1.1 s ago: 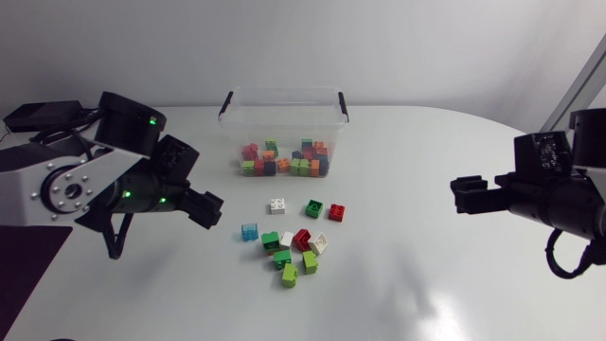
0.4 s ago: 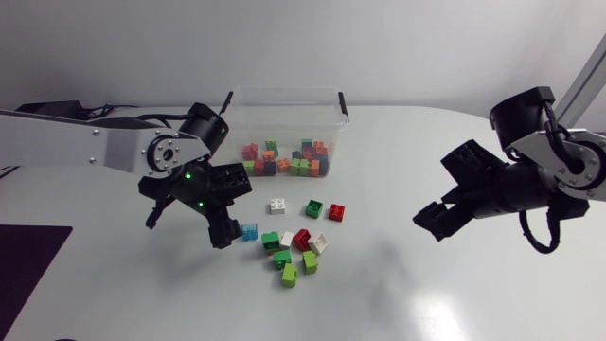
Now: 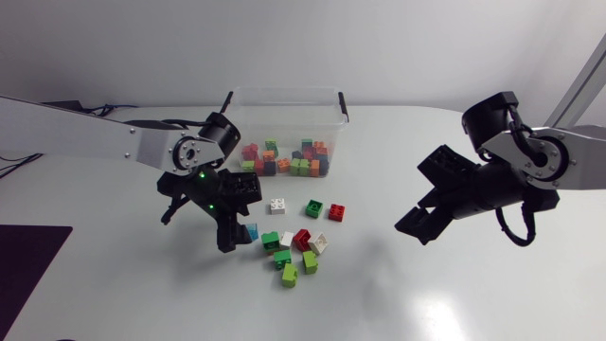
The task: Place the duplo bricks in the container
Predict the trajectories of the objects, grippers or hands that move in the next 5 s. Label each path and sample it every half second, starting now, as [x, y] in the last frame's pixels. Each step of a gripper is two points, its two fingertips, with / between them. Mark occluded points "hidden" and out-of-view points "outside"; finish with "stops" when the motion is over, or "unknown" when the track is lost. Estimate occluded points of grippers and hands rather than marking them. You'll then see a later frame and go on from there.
translucent blue duplo brick: [249, 232] [249, 232] [244, 235] [244, 186] [244, 137] [248, 92] [255, 101] [266, 157] stops
red duplo brick: [336, 212] [336, 212] [336, 212] [336, 212] [336, 212] [337, 208] [342, 180] [330, 127] [311, 104] [304, 109] [309, 140]
robot's left gripper: [247, 219]/[249, 249] [253, 232]/[252, 247] [247, 238]/[247, 246] [238, 207]/[238, 215] [245, 142]/[247, 150] [251, 90]/[256, 95] [250, 84]/[263, 92] [234, 93]/[257, 114] [223, 144]/[238, 176] [248, 191]/[253, 231] [260, 211]/[261, 255]
robot's right gripper: [393, 236]/[418, 212] [377, 234]/[398, 209] [360, 232]/[377, 207] [340, 232]/[353, 207] [330, 231]/[340, 211] [336, 223]/[340, 214] [341, 199]/[347, 189] [323, 130]/[331, 120] [302, 95]/[311, 88] [297, 94]/[307, 88] [295, 99]/[321, 83]

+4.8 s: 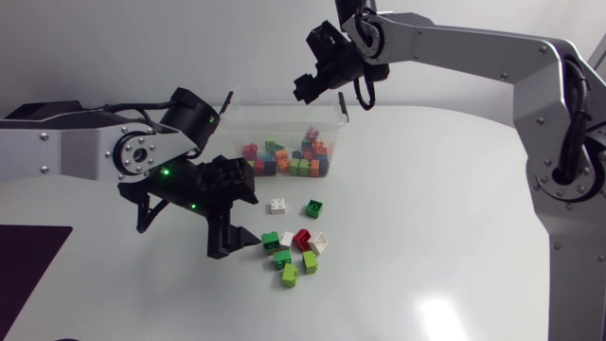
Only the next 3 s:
green duplo brick: [271, 241] [271, 241] [271, 241] [268, 236] [254, 205] [248, 155] [247, 112]
robot's left gripper: [257, 207]/[258, 250] [266, 231]/[266, 271] [270, 241]/[271, 267] [272, 239]/[273, 250] [255, 207]/[256, 217] [249, 149]/[253, 159] [243, 93]/[249, 100]
robot's right gripper: [295, 99]/[316, 87] [301, 108]/[331, 88] [317, 181]/[345, 152] [325, 211]/[352, 177] [323, 235]/[344, 204] [311, 224]/[329, 199] [310, 227]/[320, 211]

